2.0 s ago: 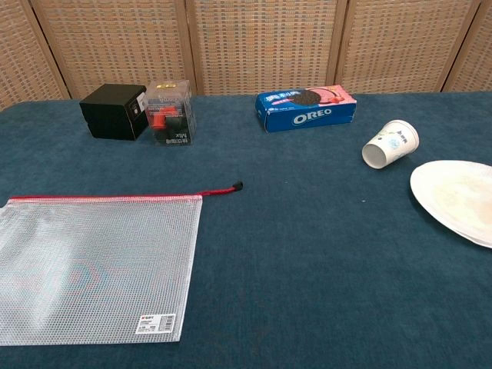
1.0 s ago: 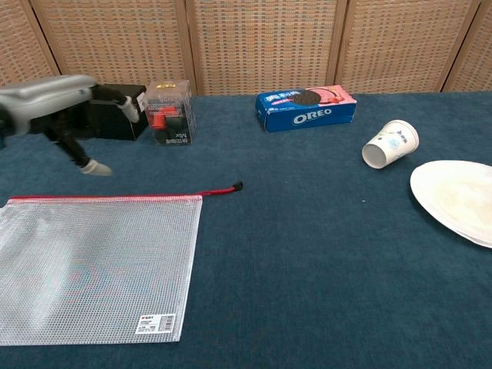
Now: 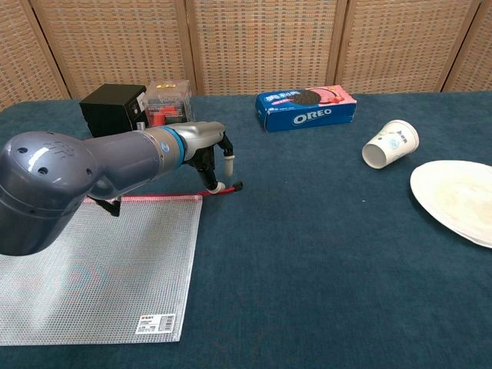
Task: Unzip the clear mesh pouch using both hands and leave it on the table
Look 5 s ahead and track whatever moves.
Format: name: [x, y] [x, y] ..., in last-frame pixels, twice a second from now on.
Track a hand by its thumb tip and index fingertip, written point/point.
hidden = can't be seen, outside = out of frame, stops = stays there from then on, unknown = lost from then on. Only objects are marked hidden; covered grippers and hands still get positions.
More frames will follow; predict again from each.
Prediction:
clear mesh pouch with red zipper: [78, 271] [78, 271] [78, 271] [78, 271] [78, 271] [82, 271] [99, 265] [135, 253] [163, 242] [173, 236] [180, 237]
left robot hand: [223, 187]/[229, 175] [226, 188]/[231, 178] [228, 192]/[232, 184] [229, 196]/[232, 188] [227, 193]/[230, 188] [232, 184]/[235, 181] [238, 158]/[241, 154] [255, 123]/[260, 118] [271, 98]/[276, 94] [276, 90]/[281, 85] [285, 93]/[290, 88]
right robot hand: outside outside outside outside outside outside outside outside [389, 152]/[361, 122] [326, 161]/[314, 141] [286, 159]/[285, 143]

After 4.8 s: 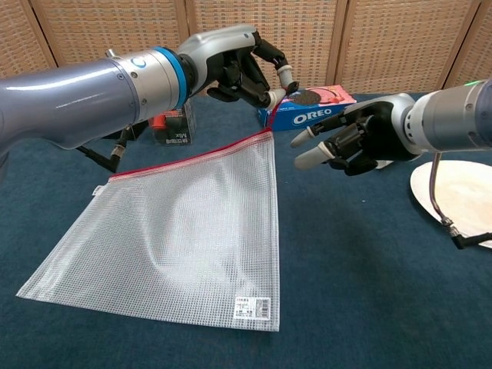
clear mesh pouch with red zipper: [178, 238] [183, 237] [185, 236] [187, 236] [190, 235] [191, 234] [194, 232] [194, 231] [200, 223] [208, 216] [221, 210]
left robot hand: [284, 93]/[289, 88] [287, 92]/[292, 88] [289, 91]/[294, 86] [291, 90]/[296, 84] [294, 89]/[298, 84] [294, 88]/[297, 83] [292, 89]/[296, 84] [285, 91]/[289, 86] [269, 95]/[273, 89] [255, 97]/[258, 92] [245, 101]/[248, 95]
right robot hand: [296, 163]/[292, 145] [271, 153]/[275, 139] [265, 147]/[271, 139] [260, 142]/[267, 139] [259, 144]/[266, 139] [261, 144]/[268, 139] [268, 143]/[272, 139] [268, 140]/[272, 136] [269, 129]/[273, 126] [270, 117]/[275, 114] [273, 103]/[278, 100]

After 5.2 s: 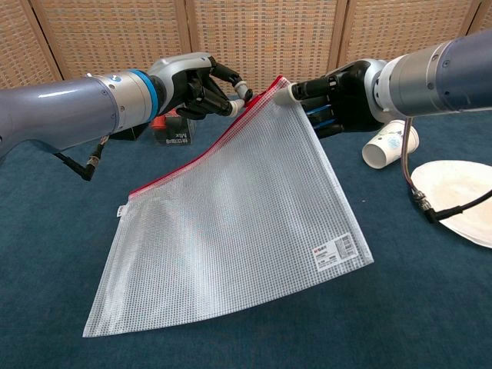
clear mesh pouch with red zipper: [228, 208] [250, 201] [263, 190] [273, 173] [280, 155] [291, 134] [312, 104] [327, 90] [330, 95] [266, 208] [262, 223]
left robot hand: [242, 103]/[245, 97] [238, 106]/[242, 100] [233, 107]/[236, 101] [220, 104]/[224, 98] [204, 105]/[208, 99] [188, 104]/[191, 98] [170, 101]/[173, 96] [162, 101]/[165, 95] [164, 104]/[168, 97] [172, 126]/[178, 91] [121, 105]/[128, 35]
right robot hand: [274, 98]/[279, 95] [280, 82]/[284, 80] [283, 66]/[288, 65] [289, 47]/[295, 47] [299, 29]/[305, 29] [315, 6]/[321, 7] [349, 1]/[355, 1] [371, 0]/[376, 0] [378, 0]/[383, 0] [374, 4]/[381, 0] [425, 50]/[421, 0]

